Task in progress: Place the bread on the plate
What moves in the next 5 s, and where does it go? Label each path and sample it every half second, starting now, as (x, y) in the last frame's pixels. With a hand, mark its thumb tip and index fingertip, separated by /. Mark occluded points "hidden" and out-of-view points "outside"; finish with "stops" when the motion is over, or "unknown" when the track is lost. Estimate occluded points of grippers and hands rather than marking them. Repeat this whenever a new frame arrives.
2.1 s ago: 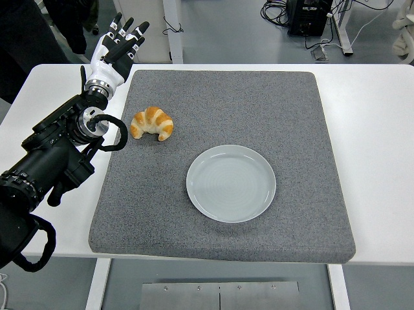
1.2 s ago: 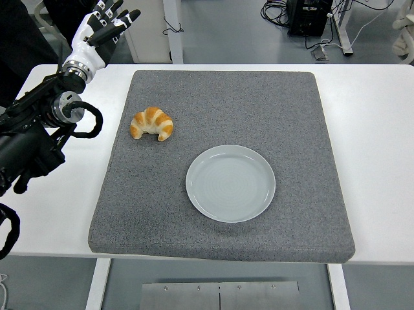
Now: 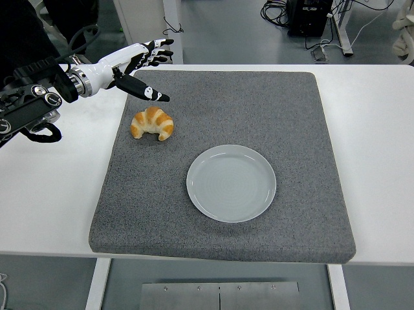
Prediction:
croissant: (152, 123) (152, 123) (152, 123) (152, 123) (152, 123) (152, 121) (152, 116) (150, 86) (160, 68) (187, 74) (216, 88)
black and white robot hand: (168, 99)/(173, 41) (155, 116)/(166, 59) (150, 130)/(162, 76) (150, 133)/(162, 81) (153, 137)/(167, 87) (158, 136)/(171, 96) (157, 129)/(169, 103) (154, 100)/(167, 74) (163, 82)/(178, 55) (189, 89)/(209, 60) (215, 102)/(242, 73)

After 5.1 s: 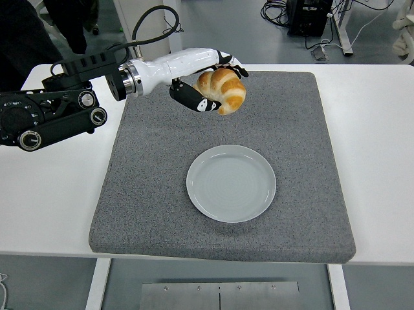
croissant: (221, 90) (230, 112) (235, 136) (233, 153) (233, 162) (232, 175) (230, 183) stops
black and white robot hand: (220, 105)/(247, 76) (229, 127)/(258, 100) (233, 150)/(264, 126) (232, 165)/(263, 144) (232, 173)/(264, 153) (231, 185)/(263, 165) (229, 194)/(260, 172) (226, 197)/(260, 169) (223, 198)/(262, 155) (223, 166)/(257, 107) (205, 98)/(209, 38)

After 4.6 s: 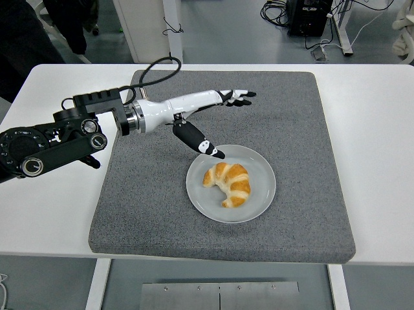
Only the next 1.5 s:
black and white robot hand: (224, 156)/(255, 94) (201, 85)/(199, 24) (179, 48)/(157, 8) (154, 37)/(127, 17)

